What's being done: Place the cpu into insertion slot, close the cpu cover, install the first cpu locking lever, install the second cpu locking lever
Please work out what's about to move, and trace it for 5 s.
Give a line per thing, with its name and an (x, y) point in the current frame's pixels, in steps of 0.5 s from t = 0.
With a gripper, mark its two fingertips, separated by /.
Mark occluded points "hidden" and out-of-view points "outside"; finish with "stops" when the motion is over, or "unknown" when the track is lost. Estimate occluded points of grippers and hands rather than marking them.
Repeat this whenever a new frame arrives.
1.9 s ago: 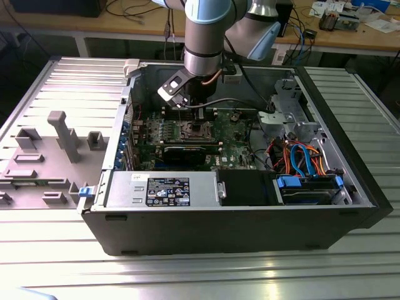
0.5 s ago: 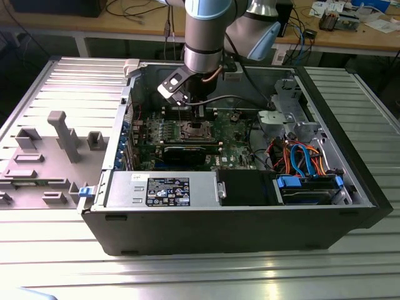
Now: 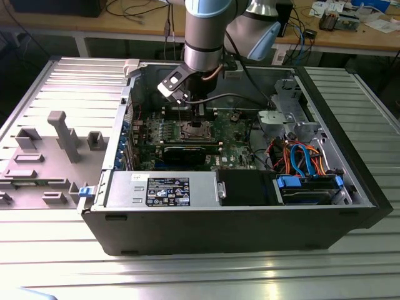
gripper: (196, 126)/(196, 126) (196, 125)/(196, 125) (196, 124)/(196, 124) (196, 123)/(196, 123) (196, 122)/(196, 122) (196, 121)/(196, 121) (196, 120)/(196, 119) (197, 117)/(197, 116) (197, 114)/(197, 114) (197, 112)/(197, 112) (197, 110)/(197, 110)

